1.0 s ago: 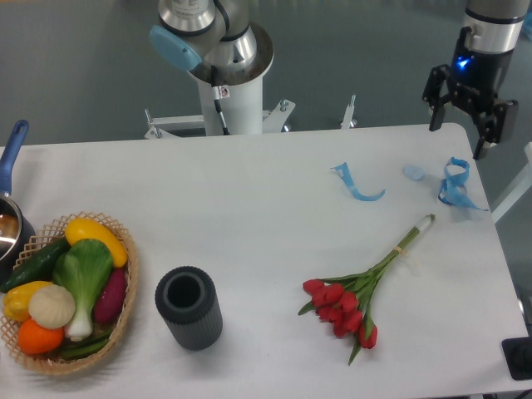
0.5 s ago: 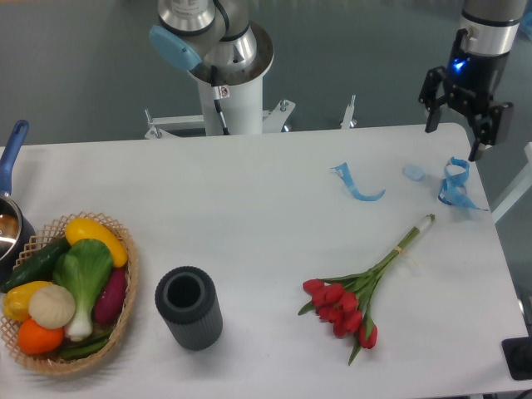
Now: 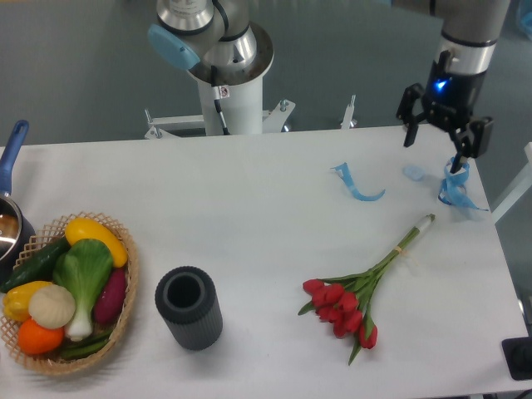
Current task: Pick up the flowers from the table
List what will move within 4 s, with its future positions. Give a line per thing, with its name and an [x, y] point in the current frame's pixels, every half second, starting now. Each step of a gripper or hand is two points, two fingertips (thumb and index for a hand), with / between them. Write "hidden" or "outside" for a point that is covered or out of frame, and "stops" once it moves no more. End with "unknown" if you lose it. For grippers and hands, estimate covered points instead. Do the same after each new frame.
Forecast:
bunch of red tulips: [359, 293] [359, 293] [359, 293] [359, 293] [359, 293] [359, 293] [358, 298] [360, 297] [345, 291]
dark grey cylindrical vase: [189, 308] [188, 306] [188, 304] [187, 288] [185, 268] stops
human hand: outside outside [171, 365]/[175, 336] [165, 364]/[167, 338] [158, 363]/[158, 340] outside outside outside outside
gripper: [456, 166]/[413, 143] [405, 206]/[365, 180] [395, 248]/[357, 222] [397, 259]/[360, 233] [395, 274]/[357, 250] [390, 272]/[362, 254] [381, 267]/[375, 263] [389, 262]/[387, 261] [364, 248]/[363, 248]

